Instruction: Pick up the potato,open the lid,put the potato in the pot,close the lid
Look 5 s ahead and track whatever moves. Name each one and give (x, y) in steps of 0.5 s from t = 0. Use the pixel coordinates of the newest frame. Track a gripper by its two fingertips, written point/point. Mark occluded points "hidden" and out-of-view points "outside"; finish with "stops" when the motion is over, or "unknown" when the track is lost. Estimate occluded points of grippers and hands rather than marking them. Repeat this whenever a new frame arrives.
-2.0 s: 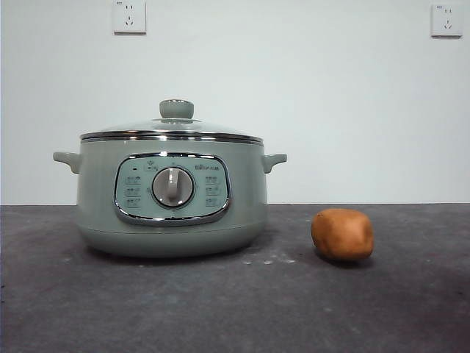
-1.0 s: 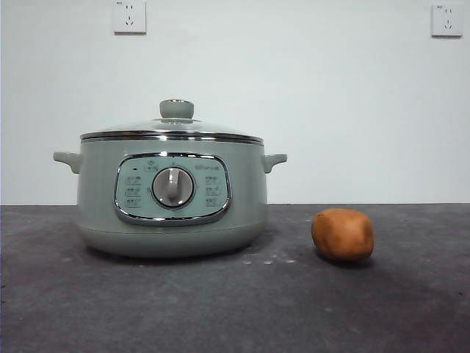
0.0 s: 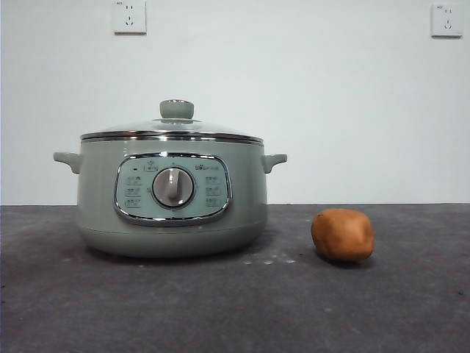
orange-brown potato: (342, 235) (342, 235) (342, 235) (342, 235) (342, 235) (342, 229) (344, 199) (372, 97) (415, 10) (426, 4) (425, 2)
left gripper: outside outside outside outside outside outside outside (92, 22)/(143, 0) (132, 70)/(180, 47) (156, 117)/(204, 106) (158, 121)/(203, 115)
right gripper: outside outside outside outside (351, 100)/(412, 133) (314, 212)/(377, 221) (322, 193)/(370, 195) (352, 93)/(398, 100) (391, 1)/(443, 16) outside outside

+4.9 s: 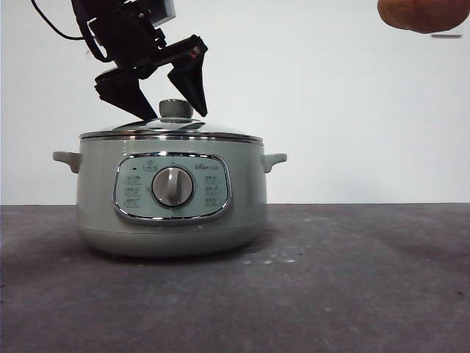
orange-brown potato: (424, 2) (424, 3) (382, 5) (290, 27) (196, 98) hidden hidden hidden hidden hidden hidden
glass pot lid with green knob: (172, 125) (170, 122) (117, 45) (64, 11) (23, 3) (14, 2) (20, 3) (40, 6) (87, 29) (149, 91) (169, 118)
left gripper: (157, 122)/(205, 115) (162, 116)/(191, 113) outside outside outside outside outside outside (77, 16)/(125, 11) (133, 70)/(169, 68) (159, 107)/(190, 103)
right gripper: outside outside (351, 0)/(395, 12) (274, 19)/(311, 36) (181, 94)/(214, 104) (162, 158)/(195, 164) (162, 171)/(195, 176) outside outside outside outside

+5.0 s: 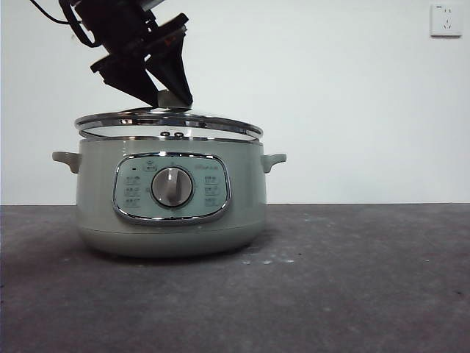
left gripper: (159, 108)/(191, 104) (163, 113)/(193, 110) (159, 113)/(189, 111) (160, 113)/(190, 111) (162, 114)/(192, 111) (165, 118)/(194, 115) (164, 118)/(194, 115) (162, 118)/(198, 111) (156, 84)/(191, 72) outside outside

